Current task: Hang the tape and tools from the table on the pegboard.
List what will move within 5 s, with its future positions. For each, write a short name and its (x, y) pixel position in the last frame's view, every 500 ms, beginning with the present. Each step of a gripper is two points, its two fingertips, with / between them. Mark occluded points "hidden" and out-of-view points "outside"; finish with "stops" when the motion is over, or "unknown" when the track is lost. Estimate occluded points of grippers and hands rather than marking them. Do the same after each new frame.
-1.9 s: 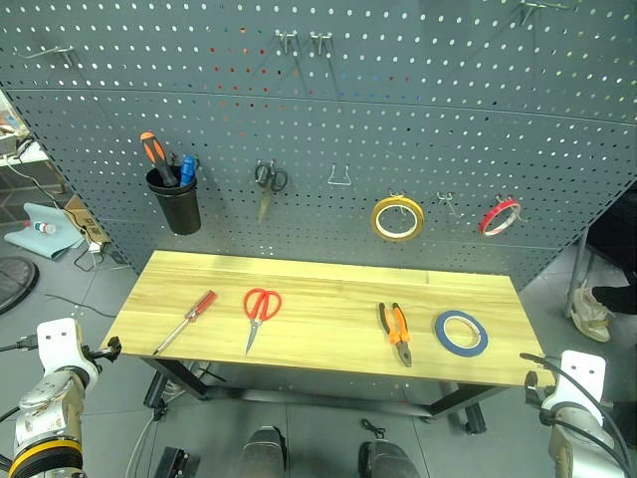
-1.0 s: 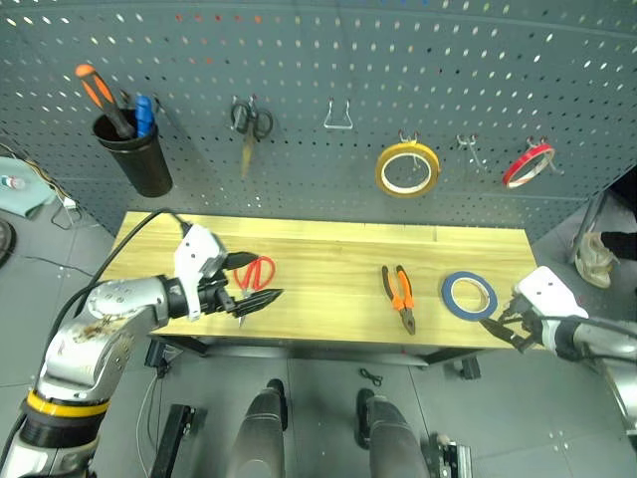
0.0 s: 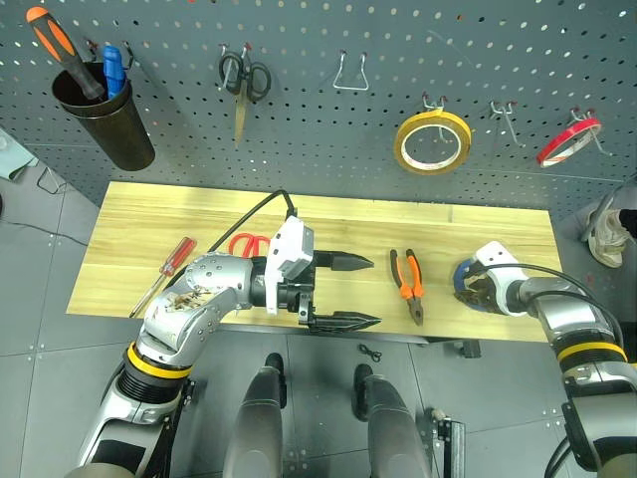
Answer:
blue tape roll: (480, 285) (491, 282) (516, 176) (489, 154) (482, 153) (497, 155) (497, 156) (496, 152) (516, 155) (520, 156) (520, 157)
orange and black pliers: (409, 285) (413, 287) (406, 287) (405, 288) (405, 286) (410, 289) (409, 285) (384, 255) (368, 51) (372, 17) (381, 36)
red-handled scissors: (246, 265) (249, 265) (247, 270) (248, 272) (251, 269) (254, 267) (255, 267) (252, 266) (259, 263) stops
red-handled screwdriver: (166, 274) (169, 272) hidden hidden (167, 275) (170, 274) (171, 274) (170, 273) (177, 269) stops
left gripper: (382, 320)/(374, 264) (371, 298)/(359, 252) (374, 197)/(360, 174) (365, 185)/(352, 166) (320, 292)/(309, 260) (305, 326)/(293, 289) (306, 327)/(293, 290) (297, 298)/(280, 266) (263, 134)/(249, 125) (261, 133)/(242, 129) (269, 181)/(243, 176)
right gripper: (455, 295)/(468, 283) (466, 308)/(476, 296) (480, 213)/(494, 204) (452, 221)/(488, 195) (402, 273)/(428, 252) (392, 289)/(408, 267) (400, 292)/(411, 279) (376, 269)/(389, 259) (362, 69)/(386, 57) (361, 59)/(394, 39) (362, 108)/(403, 78)

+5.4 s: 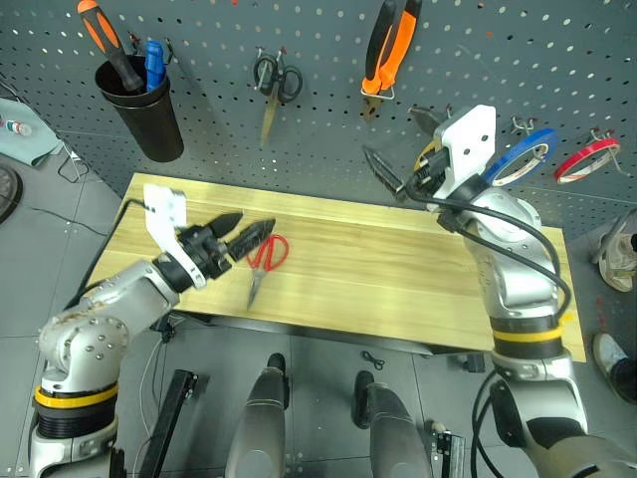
blue tape roll: (520, 158) (510, 153) (508, 143) (506, 138) hidden (506, 142) hidden (500, 141) (513, 137) (522, 133) (525, 133)
orange and black pliers: (388, 52) (378, 47) (369, 39) (363, 37) (364, 36) (368, 39) (365, 40) (363, 40) (371, 33) (373, 26) (378, 25)
red-handled scissors: (264, 262) (259, 259) (254, 256) (250, 258) (262, 175) (258, 108) (245, 91) (249, 86) (256, 77) (255, 69) (258, 67)
red-handled screwdriver: (183, 267) (177, 265) (171, 263) (167, 264) (168, 264) hidden hidden (170, 262) (169, 257) (174, 259) (190, 236)
left gripper: (275, 220)/(243, 213) (265, 277)/(230, 271) (256, 280)/(238, 278) (247, 278)/(238, 276) (252, 210)/(245, 207) (249, 152)/(241, 149) (259, 166)/(222, 149) (227, 222)/(181, 209) (200, 245)/(163, 240) (195, 247)/(172, 243) (204, 223)/(190, 218)
right gripper: (363, 147)/(410, 109) (359, 246)/(383, 210) (360, 264)/(380, 226) (364, 263)/(385, 224) (350, 154)/(385, 107) (344, 66)/(389, 19) (346, 60)/(391, 17) (302, 179)/(334, 136) (276, 241)/(301, 200) (284, 224)/(311, 185) (304, 205)/(332, 163)

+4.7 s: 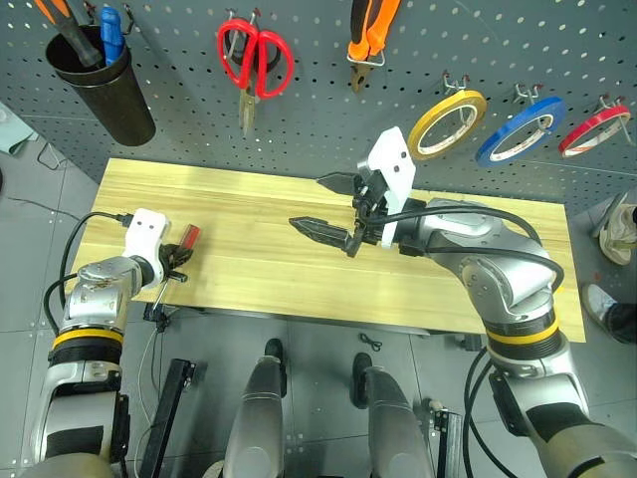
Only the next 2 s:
blue tape roll: (522, 131) (527, 134) (546, 140) (540, 143) (535, 145)
orange and black pliers: (371, 25) (382, 25) (401, 32) stops
red-handled scissors: (253, 68) (261, 66) (277, 66) (279, 69) (282, 73)
red-handled screwdriver: (177, 262) (198, 219) hidden hidden (153, 48)
left gripper: (191, 251)/(177, 247) (213, 205)/(199, 199) outside outside outside
right gripper: (289, 220)/(317, 180) (315, 194)/(342, 151) (317, 0)/(360, 0) (332, 44)/(374, 33) (348, 88)/(388, 66)

